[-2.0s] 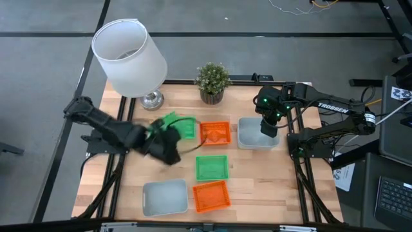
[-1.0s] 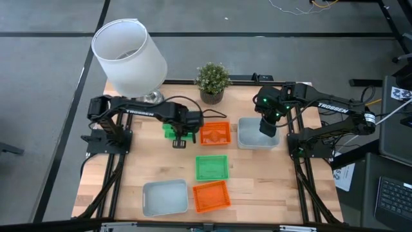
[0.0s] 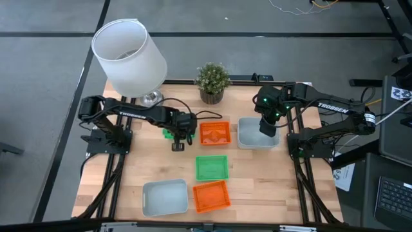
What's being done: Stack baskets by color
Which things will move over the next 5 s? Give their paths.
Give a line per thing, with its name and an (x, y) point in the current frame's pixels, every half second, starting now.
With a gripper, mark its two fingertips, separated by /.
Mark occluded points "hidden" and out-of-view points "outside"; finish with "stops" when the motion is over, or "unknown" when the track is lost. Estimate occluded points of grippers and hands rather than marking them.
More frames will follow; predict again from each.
green plastic basket: (212, 168) (212, 168) (212, 168) (212, 168) (210, 167) (204, 166) (204, 166) (205, 166) (205, 167) (206, 168) (204, 164)
robot's left gripper: (186, 136)/(186, 136) (186, 136)/(186, 138) (187, 142)/(187, 144) (202, 159)/(202, 161) (208, 155)/(208, 159) (208, 156)/(208, 159) (200, 152)/(201, 156) (197, 152)/(198, 157) (199, 155)/(201, 159) (199, 157)/(200, 161) (207, 158)/(207, 158)

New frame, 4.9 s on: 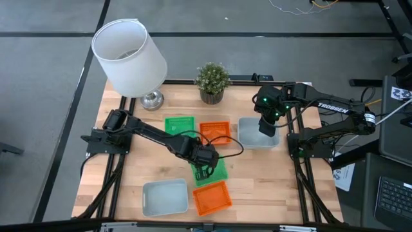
green plastic basket: (209, 170) (185, 139) (167, 120) (175, 124) (177, 125) (180, 129) (182, 133) stops
robot's left gripper: (205, 161)/(205, 161) (181, 128)/(181, 128) (163, 111)/(163, 111) (174, 116)/(174, 116) (176, 114)/(176, 114) (179, 119)/(179, 119) (180, 123)/(180, 125) (180, 124)/(180, 126) (180, 117)/(180, 118) (157, 136)/(157, 137) (167, 135)/(167, 135)

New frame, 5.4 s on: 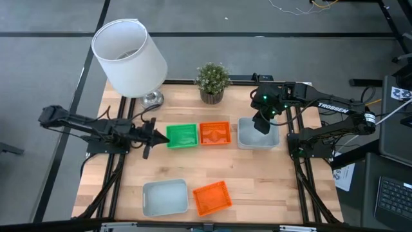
orange plastic basket: (212, 198) (212, 198) (212, 198) (212, 198) (219, 196) (225, 194) (230, 193) stops
gray plastic basket: (165, 197) (165, 197) (165, 197) (165, 197) (176, 186) (186, 176) (195, 167) stops
robot's left gripper: (170, 140)/(170, 141) (167, 142)/(167, 142) (167, 141)/(167, 141) (166, 171)/(166, 171) (179, 190)/(179, 190) (204, 167)/(204, 167) (194, 156)/(194, 156) (164, 147)/(164, 147) (168, 145)/(168, 145) (167, 138)/(167, 138) (166, 138)/(166, 138)
robot's right gripper: (253, 121)/(253, 119) (250, 119)/(250, 117) (247, 117)/(247, 115) (247, 118)/(248, 116) (247, 118)/(247, 116) (247, 118)/(248, 116) (249, 119)/(250, 117) (249, 119)/(250, 117) (249, 119)/(249, 117) (244, 116)/(244, 114) (244, 118)/(244, 116)

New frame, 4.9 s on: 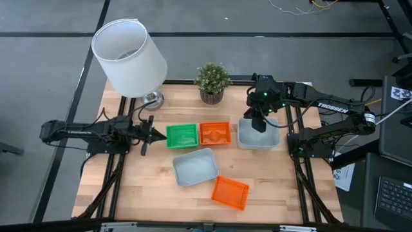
robot's right gripper: (244, 118)/(244, 116) (231, 128)/(230, 126) (223, 163)/(222, 161) (229, 179)/(228, 177) (228, 180)/(228, 178) (222, 180)/(222, 178) (223, 177)/(223, 175) (229, 176)/(230, 170) (228, 182)/(229, 176) (229, 183)/(230, 177) (231, 181)/(231, 181)

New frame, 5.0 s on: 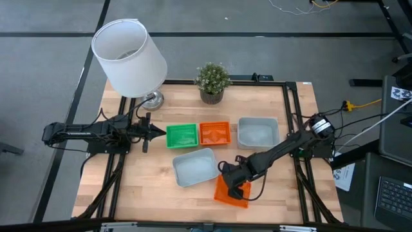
orange plastic basket: (232, 191) (223, 155) (216, 126) (218, 128) (219, 130) (220, 131) (221, 132) (220, 134) stops
robot's right gripper: (231, 181)/(231, 181) (227, 151)/(227, 151) (214, 116)/(214, 116) (214, 121)/(214, 121) (216, 122)/(216, 122) (216, 122)/(216, 122) (217, 124)/(217, 124) (217, 124)/(217, 123) (217, 128)/(216, 125) (214, 118)/(214, 116) (218, 116)/(218, 115)

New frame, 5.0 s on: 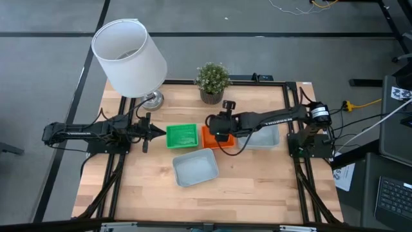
gray plastic basket: (195, 167) (195, 167) (195, 168) (195, 168) (195, 168) (195, 168) (196, 168) (196, 168) (216, 147) (245, 130) (268, 126)
robot's right gripper: (218, 116)/(218, 115) (217, 115)/(218, 114) (215, 117)/(215, 116) (214, 114)/(214, 113) (200, 155)/(199, 154) (190, 178)/(190, 171) (198, 186)/(197, 179) (201, 187)/(201, 186) (218, 158)/(218, 158) (263, 132)/(263, 132) (263, 143)/(263, 143)

